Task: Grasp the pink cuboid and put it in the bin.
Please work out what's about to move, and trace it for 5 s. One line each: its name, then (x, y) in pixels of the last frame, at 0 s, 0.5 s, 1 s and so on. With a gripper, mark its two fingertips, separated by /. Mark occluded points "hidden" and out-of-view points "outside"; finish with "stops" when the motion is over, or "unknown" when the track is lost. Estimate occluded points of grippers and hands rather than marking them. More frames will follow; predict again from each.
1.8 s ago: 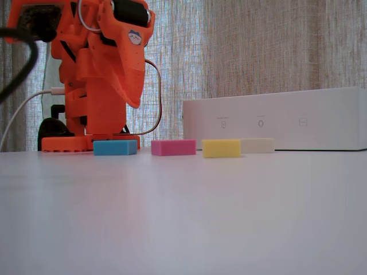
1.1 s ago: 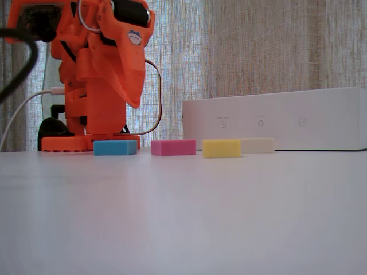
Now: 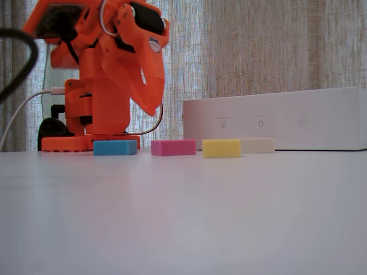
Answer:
pink cuboid: (174, 147) (174, 147) (174, 147) (174, 147) (174, 147) (174, 147) (171, 125) (228, 52) hidden hidden hidden
orange gripper: (152, 115)/(154, 113) outside (198, 41)/(231, 2) (174, 100)/(196, 82) (159, 135)/(178, 131) (164, 147)/(182, 147) (168, 128)/(180, 128) (222, 62)/(236, 49) (258, 53)/(295, 20) outside outside

